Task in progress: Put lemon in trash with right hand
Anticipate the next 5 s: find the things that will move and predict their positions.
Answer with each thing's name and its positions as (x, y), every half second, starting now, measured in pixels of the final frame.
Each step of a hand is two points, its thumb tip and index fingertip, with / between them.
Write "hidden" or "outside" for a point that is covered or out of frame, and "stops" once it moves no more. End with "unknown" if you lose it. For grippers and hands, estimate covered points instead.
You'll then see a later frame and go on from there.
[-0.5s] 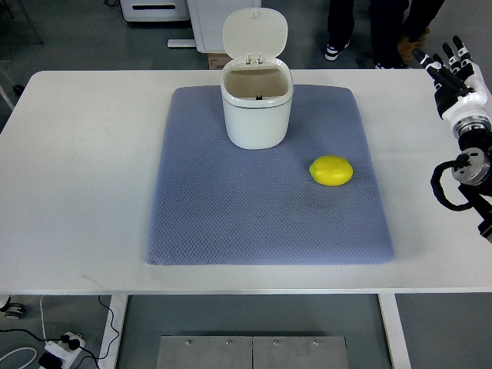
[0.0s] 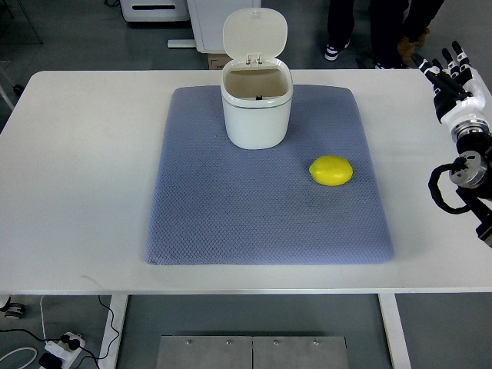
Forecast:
black and white robot hand: (414, 55)/(454, 42) (433, 48)/(471, 33) (452, 41)/(488, 24) (429, 47)/(473, 15) (404, 95)/(432, 34) (383, 156)/(371, 89) (365, 175)/(345, 111) (348, 183)/(330, 123) (332, 190)/(316, 134) (328, 191)/(312, 148) (329, 184)/(316, 153)

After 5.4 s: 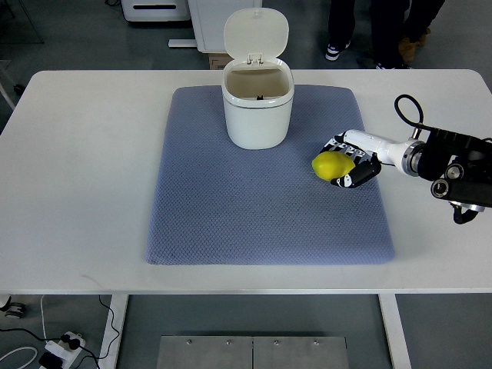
yellow lemon: (334, 166) (386, 140) (406, 71) (370, 62) (321, 65) (272, 69) (268, 71) hidden hidden hidden hidden
black and white robot hand: (331, 181)/(320, 153) (383, 156)/(371, 127) (402, 89)/(395, 51) (366, 80)/(359, 42) (317, 83)/(310, 48) (269, 86)/(261, 54) (266, 88)/(256, 55) (267, 94)/(254, 45) (295, 106)/(277, 44) (383, 82)/(381, 13) (400, 58)/(432, 4)

